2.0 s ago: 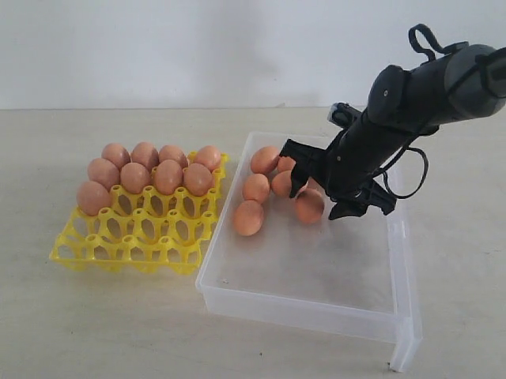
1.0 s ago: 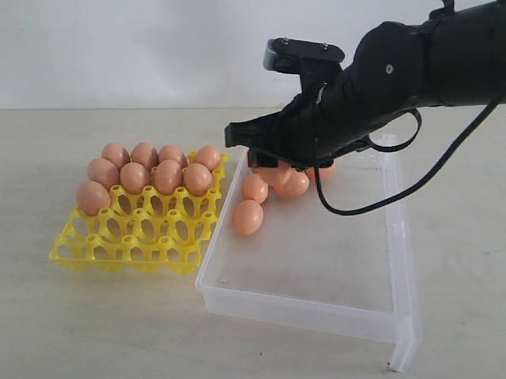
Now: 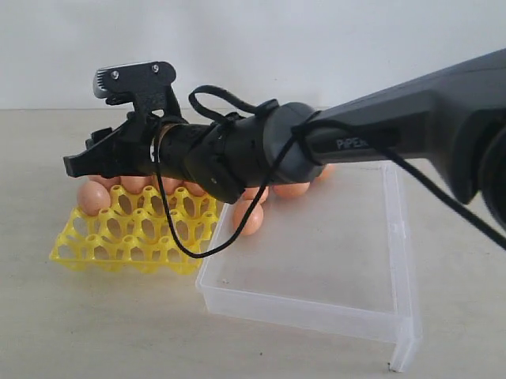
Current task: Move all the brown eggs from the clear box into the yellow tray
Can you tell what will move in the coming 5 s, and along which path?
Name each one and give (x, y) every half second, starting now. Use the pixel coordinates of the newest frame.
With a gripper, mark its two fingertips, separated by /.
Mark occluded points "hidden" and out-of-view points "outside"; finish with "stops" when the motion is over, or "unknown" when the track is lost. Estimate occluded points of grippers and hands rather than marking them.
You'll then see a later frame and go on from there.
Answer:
robot's right gripper: (93, 147)/(130, 138) (97, 176)/(132, 167) (102, 193)/(136, 182) (102, 194)/(135, 182) (101, 194)/(134, 180) (100, 195)/(134, 178) (100, 197)/(136, 178) (190, 148)/(190, 148) (319, 191)/(319, 191) (279, 185)/(306, 163) (286, 207)/(280, 171)

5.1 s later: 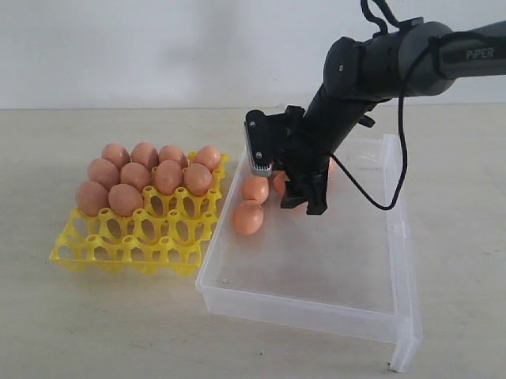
brown egg: (291, 184) (289, 185) (287, 187) (286, 187) (277, 172) (174, 116) (158, 104) hidden hidden hidden (127, 41)
robot's right gripper: (287, 206)/(280, 169) (288, 207)/(284, 171) (278, 201)/(290, 169) (273, 199)/(294, 175) (257, 182)/(290, 170) (137, 92)/(171, 119) (133, 92)/(158, 125) (122, 180)/(150, 147) (119, 186)/(136, 144) (124, 162)/(165, 150) (94, 31)/(145, 39)

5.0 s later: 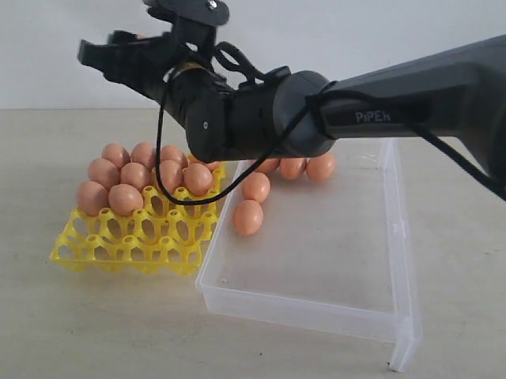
brown egg: (141, 47) (90, 91) hidden hidden hidden hidden hidden hidden (160, 202) hidden hidden
robot's right gripper: (107, 40)/(155, 51) (26, 88)/(82, 70) (137, 184)/(177, 163) (143, 171)/(181, 149) (146, 187)/(182, 164) (141, 196)/(174, 170) (141, 198)/(171, 169) (141, 203)/(173, 172) (164, 183)/(166, 182) (151, 189)/(151, 189) (148, 219)/(148, 218)

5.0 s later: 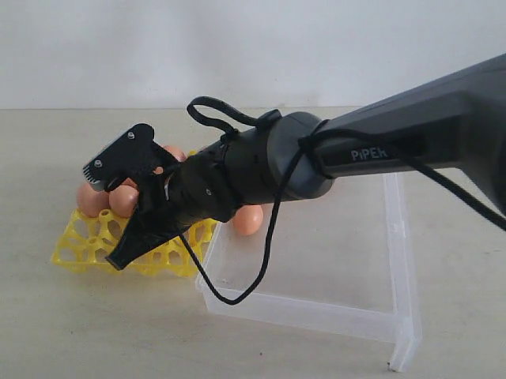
brown egg: (247, 217) (247, 217) (247, 217) (247, 217) (247, 217) (247, 217) (247, 217) (247, 217) (247, 216) (244, 204) (244, 164)
robot's right gripper: (148, 219)/(148, 218) (146, 218)/(146, 218) (149, 228)/(150, 228) (156, 220)/(156, 220) (145, 195)/(145, 195) (202, 155)/(202, 155) (295, 189)/(309, 185) (243, 198)/(273, 214) (235, 203)/(263, 222) (236, 198)/(261, 218) (222, 145)/(255, 155)

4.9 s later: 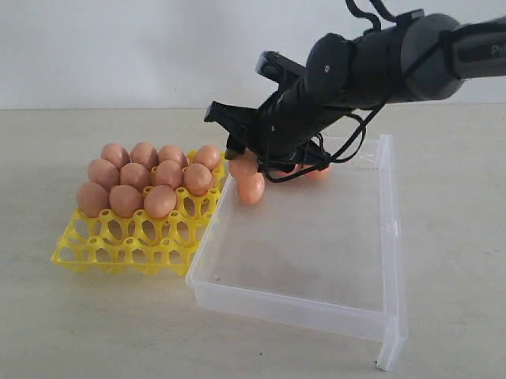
brown egg: (244, 164) hidden hidden hidden (229, 127) (213, 154) (197, 181) hidden hidden (195, 203) (195, 203)
robot's right gripper: (229, 152)/(260, 165) (139, 138)/(178, 135) (145, 170)/(179, 157) (144, 166)/(177, 147) (202, 129)/(235, 119) (179, 185)/(208, 168) (181, 194)/(210, 179) (182, 195)/(210, 179) (175, 180)/(207, 163) (178, 179)/(211, 161) (189, 141)/(190, 140)

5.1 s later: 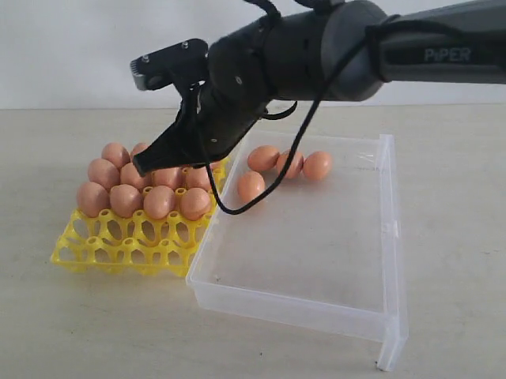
robot's right gripper: (188, 152)/(189, 152) (145, 184)/(146, 184) (161, 182)/(162, 182) (164, 183)/(165, 182) (169, 135)/(170, 134) (308, 165)/(309, 165) (310, 175)/(329, 173) (300, 140)/(336, 157) (301, 147)/(333, 168) (308, 157)/(332, 174) (307, 158)/(333, 172)

